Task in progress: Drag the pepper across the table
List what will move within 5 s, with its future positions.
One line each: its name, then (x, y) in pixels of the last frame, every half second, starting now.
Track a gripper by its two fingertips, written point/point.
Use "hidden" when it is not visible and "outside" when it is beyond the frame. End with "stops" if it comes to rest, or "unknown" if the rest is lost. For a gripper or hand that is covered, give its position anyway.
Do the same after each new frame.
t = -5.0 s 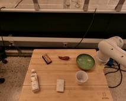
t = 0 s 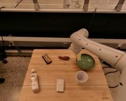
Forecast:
robot's right gripper: (79, 60)/(70, 51) (77, 60)/(69, 51) (76, 60)/(67, 51) (74, 61)/(66, 52) (73, 61)/(65, 53) (72, 61)/(64, 53) (71, 62)/(63, 54) (71, 62)/(63, 55) (70, 63)/(62, 55) (70, 63)/(61, 56) (69, 63)/(61, 56)

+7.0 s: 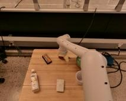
dark red pepper: (64, 58) (64, 58) (65, 58) (65, 58) (64, 58) (64, 59) (64, 59) (63, 60) (63, 60) (62, 61) (62, 61)
robot's right gripper: (67, 62)/(59, 56) (66, 62)/(60, 57) (64, 61)/(62, 60) (62, 61)/(62, 60) (63, 61)/(62, 60) (63, 62)/(62, 61) (62, 62)/(61, 62) (62, 63)/(61, 62) (61, 63)/(61, 63) (61, 64)/(60, 64) (60, 65)/(60, 64)

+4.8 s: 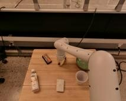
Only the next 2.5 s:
dark red pepper: (62, 61) (62, 62) (61, 62) (61, 63) (61, 64) (61, 64)
robot's right gripper: (61, 64)/(60, 64) (60, 65)/(60, 65) (60, 66)/(59, 65) (60, 66)/(59, 66) (60, 67)/(59, 66) (59, 67)/(59, 67)

